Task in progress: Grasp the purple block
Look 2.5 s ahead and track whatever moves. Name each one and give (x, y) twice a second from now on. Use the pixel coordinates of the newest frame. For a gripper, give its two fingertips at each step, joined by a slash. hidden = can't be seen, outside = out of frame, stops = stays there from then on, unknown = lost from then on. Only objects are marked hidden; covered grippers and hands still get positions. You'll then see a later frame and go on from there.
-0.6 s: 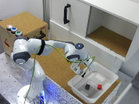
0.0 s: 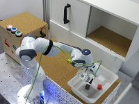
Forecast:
gripper: (95, 77)/(88, 72) (95, 75)/(87, 72) (92, 80)/(83, 77) (92, 82)/(83, 80) (92, 85)/(83, 83) (93, 86)/(85, 84)

